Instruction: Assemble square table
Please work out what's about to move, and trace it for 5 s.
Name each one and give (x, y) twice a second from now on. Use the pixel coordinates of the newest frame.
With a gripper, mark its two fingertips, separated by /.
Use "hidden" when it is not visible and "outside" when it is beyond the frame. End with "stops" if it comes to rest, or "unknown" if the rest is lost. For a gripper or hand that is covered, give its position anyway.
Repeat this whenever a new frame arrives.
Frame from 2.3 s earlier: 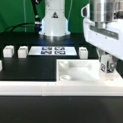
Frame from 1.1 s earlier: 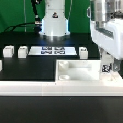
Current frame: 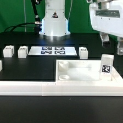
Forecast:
gripper: (108, 48)/(120, 53) (106, 36)/(122, 38) (106, 34)/outside (92, 39)/(114, 39) (87, 43)/(108, 41) (83, 48)/(101, 47) (82, 46)/(99, 47) (77, 46)/(93, 48) (78, 49)/(94, 51) (78, 51)/(94, 52) (82, 51)/(89, 52)

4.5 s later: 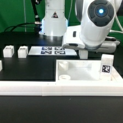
white table leg: (83, 53) (85, 53) (85, 53) (76, 39) (74, 34) (75, 31) (73, 34) (67, 44) (69, 46) (69, 52) (68, 56)
gripper: (78, 51)/(94, 52) (82, 51)/(89, 52) (82, 51)/(89, 52) (71, 38)/(79, 38) (70, 35)/(78, 35) (70, 24)/(80, 24) (68, 28)/(78, 28) (63, 38)/(74, 37) (62, 39)/(74, 38) (63, 47)/(74, 47) (60, 51)/(71, 51)

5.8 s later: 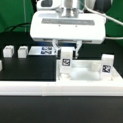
white table leg: (66, 62) (65, 66) (65, 66) (65, 66) (65, 66) (65, 66) (64, 66) (63, 66) (62, 66) (63, 66) (65, 66)
gripper: (61, 58)/(72, 58) (60, 60)/(70, 61) (56, 61)/(74, 62) (53, 61)/(77, 62) (57, 57)/(82, 58) (52, 61)/(77, 61) (48, 63)/(73, 63) (55, 63)/(66, 64) (57, 62)/(63, 66) (60, 62)/(61, 66) (62, 59)/(66, 66)

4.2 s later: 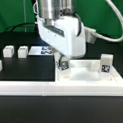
white table leg: (63, 66) (64, 66) (65, 67) (65, 67) (65, 67) (65, 66) (65, 66) (66, 66) stops
gripper: (58, 62)/(62, 66) (61, 61)/(60, 65) (61, 58)/(74, 65) (56, 62)/(78, 65) (54, 62)/(72, 64) (58, 61)/(65, 64) (61, 60)/(60, 62) (62, 59)/(59, 64) (61, 59)/(74, 61) (54, 63)/(76, 64) (59, 61)/(81, 63)

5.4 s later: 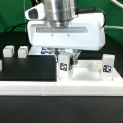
gripper: (62, 63)/(72, 64) (62, 63)/(71, 65) (70, 63)/(70, 65) (70, 63)/(70, 66) (64, 61)/(77, 67) (57, 63)/(78, 65) (62, 63)/(72, 65) (64, 62)/(68, 65) (69, 62)/(65, 66) (64, 62)/(67, 69) (58, 60)/(73, 65)

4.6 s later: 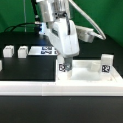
white table leg: (106, 68) (106, 68) (106, 68) (107, 68) (106, 68) (104, 68) (104, 68) (104, 68) (104, 68) (103, 68) (103, 68)
white table leg: (65, 67) (65, 67) (65, 67) (65, 68) (64, 68) (63, 67) (63, 67) stops
gripper: (62, 62)/(68, 69) (57, 60)/(75, 64) (59, 62)/(72, 64) (63, 62)/(68, 65) (66, 61)/(62, 65) (67, 61)/(62, 68) (65, 61)/(71, 69) (55, 63)/(75, 67) (61, 63)/(69, 66) (63, 63)/(67, 67) (64, 64)/(62, 67)

